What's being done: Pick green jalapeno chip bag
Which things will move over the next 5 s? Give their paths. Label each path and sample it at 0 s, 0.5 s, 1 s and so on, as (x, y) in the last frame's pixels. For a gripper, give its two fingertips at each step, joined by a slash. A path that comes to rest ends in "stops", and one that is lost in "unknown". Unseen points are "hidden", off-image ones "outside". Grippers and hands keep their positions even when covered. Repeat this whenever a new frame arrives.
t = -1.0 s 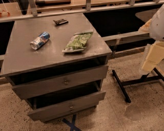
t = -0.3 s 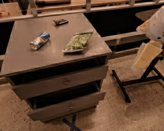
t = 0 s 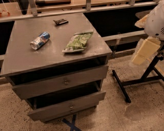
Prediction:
robot gripper with yellow fingers: (132, 65)/(135, 24) (128, 65)/(134, 26) (112, 62)/(126, 28) (100, 54)/(118, 29) (90, 48)/(109, 30) (81, 44)/(100, 30) (73, 44)/(91, 30) (67, 46)/(85, 32) (67, 51)/(84, 36) (70, 49)/(81, 38) (73, 46)/(80, 38)

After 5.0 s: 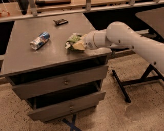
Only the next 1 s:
green jalapeno chip bag: (77, 41) (78, 36) (78, 29)
robot gripper with yellow fingers: (73, 46)/(80, 38) (77, 38)/(82, 33) (79, 31)/(83, 26)

